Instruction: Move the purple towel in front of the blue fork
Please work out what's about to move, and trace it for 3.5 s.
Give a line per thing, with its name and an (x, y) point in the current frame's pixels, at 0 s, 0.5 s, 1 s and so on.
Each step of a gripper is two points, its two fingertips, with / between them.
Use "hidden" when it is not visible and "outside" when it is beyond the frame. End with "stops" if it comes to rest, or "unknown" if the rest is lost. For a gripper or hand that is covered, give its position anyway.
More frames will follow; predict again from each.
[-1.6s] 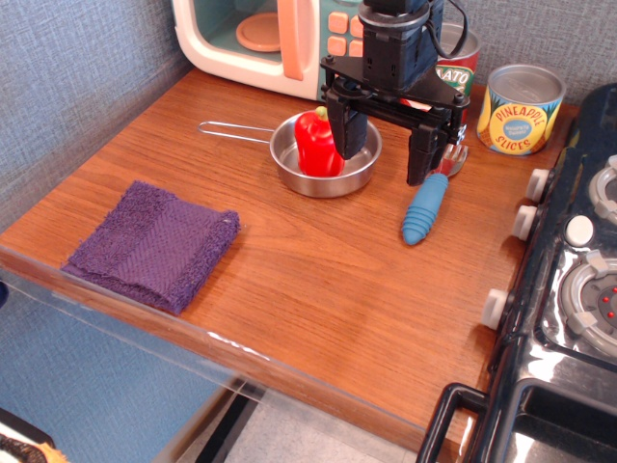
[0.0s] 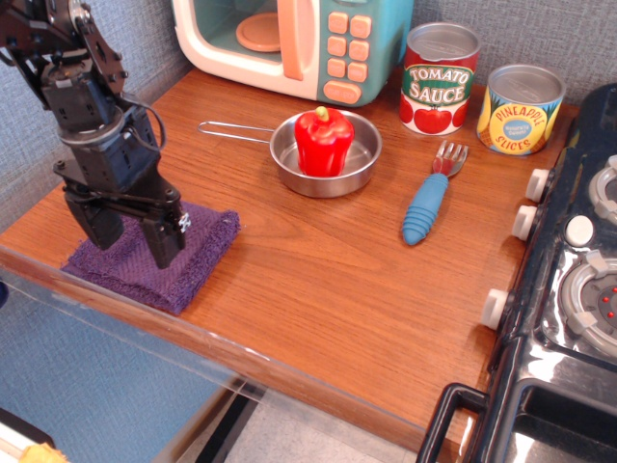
purple towel: (153, 246) (153, 246) (154, 246) (154, 245) (208, 258) (275, 274) (354, 303) (391, 330)
black robot gripper: (107, 247)/(164, 266) (124, 225)/(180, 248) (131, 220)/(185, 246) (121, 241)/(174, 267) (170, 254)/(225, 283) (235, 264)/(291, 297) (311, 285)/(369, 326) (346, 310)/(410, 354)

